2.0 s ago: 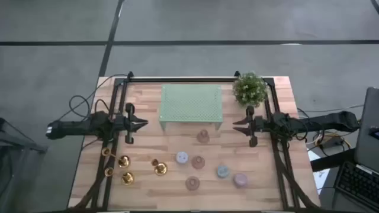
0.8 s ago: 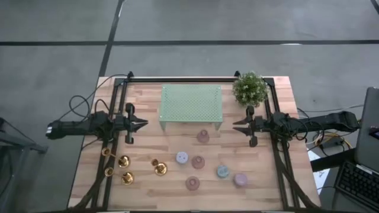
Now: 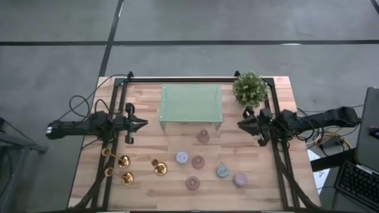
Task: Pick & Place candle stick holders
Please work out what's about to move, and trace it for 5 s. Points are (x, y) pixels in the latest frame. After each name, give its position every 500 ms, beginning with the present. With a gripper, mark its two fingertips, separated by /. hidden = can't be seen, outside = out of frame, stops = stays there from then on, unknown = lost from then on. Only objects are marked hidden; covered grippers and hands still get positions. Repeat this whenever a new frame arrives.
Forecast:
pink glass candlestick holder: (198, 162) (198, 162) (198, 162) (198, 162) (199, 162) (200, 162) (200, 162) (201, 162) (205, 145) (205, 116) (208, 91)
robot's right gripper: (238, 126)/(237, 124) (216, 145)/(215, 143) (208, 164)/(207, 161) (203, 167)/(201, 161) (202, 166)/(200, 161) (201, 164)/(201, 162) (202, 162)/(202, 162) (204, 160)/(203, 160) (204, 141)/(204, 140) (205, 111)/(204, 110) (212, 87)/(212, 86)

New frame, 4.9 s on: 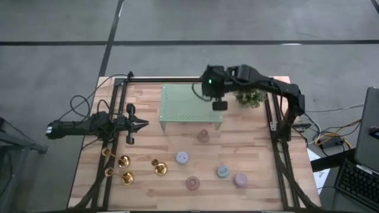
robot's right gripper: (211, 91)/(211, 90) (213, 83)/(213, 83) (216, 84)/(216, 83) (216, 88)/(216, 87) (215, 89)/(215, 88) (216, 88)/(215, 85) (216, 92)/(215, 86) (211, 122)/(210, 118) (207, 138)/(205, 133) (206, 139)/(204, 134) (205, 140)/(203, 136)

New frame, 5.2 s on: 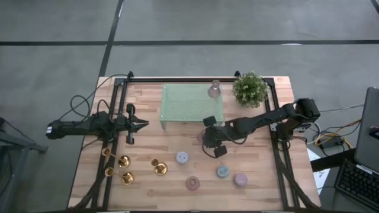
pink glass candlestick holder: (203, 137) (203, 137) (204, 137) (205, 137) (204, 140) (207, 131) (214, 113) (217, 104) stops
robot's right gripper: (205, 140)/(204, 136) (204, 139)/(203, 135) (207, 140)/(206, 136) (206, 138)/(206, 137) (204, 142)/(204, 142) (208, 129)/(207, 128) (215, 107)/(215, 107) (218, 101)/(218, 101) stops

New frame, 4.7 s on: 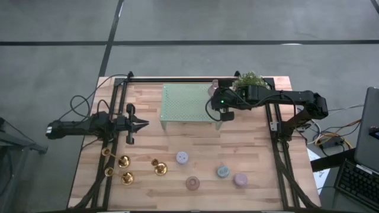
robot's right gripper: (217, 99)/(217, 98) (217, 99)/(217, 98) (216, 98)/(216, 98) (216, 97)/(216, 96) (216, 97)/(216, 96) (215, 98)/(215, 94) (212, 100)/(211, 97) (206, 138)/(205, 136) (202, 176)/(199, 171) (196, 185)/(191, 180) (197, 187)/(193, 183)

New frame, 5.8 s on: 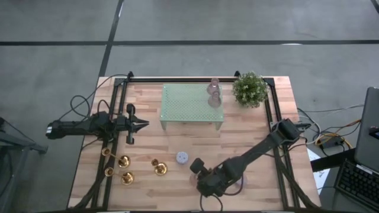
pink glass candlestick holder: (197, 180) (203, 158) (210, 135) (216, 113) stops
robot's right gripper: (199, 179)/(199, 178) (203, 155)/(203, 155) (215, 116)/(215, 116) (218, 110)/(218, 110) (217, 111)/(217, 110) (217, 109)/(217, 109) (217, 110)/(217, 109) (217, 111)/(216, 108) (217, 110)/(216, 105) (216, 115)/(215, 110) (217, 134)/(216, 131)

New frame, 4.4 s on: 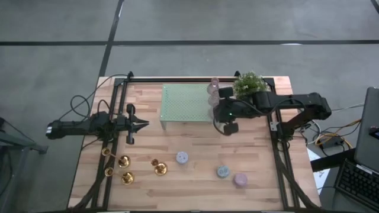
robot's right gripper: (216, 113)/(215, 108) (216, 130)/(215, 126) (220, 149)/(220, 149) (221, 163)/(221, 163) (226, 165)/(226, 165) (238, 152)/(238, 151) (242, 143)/(242, 143) stops

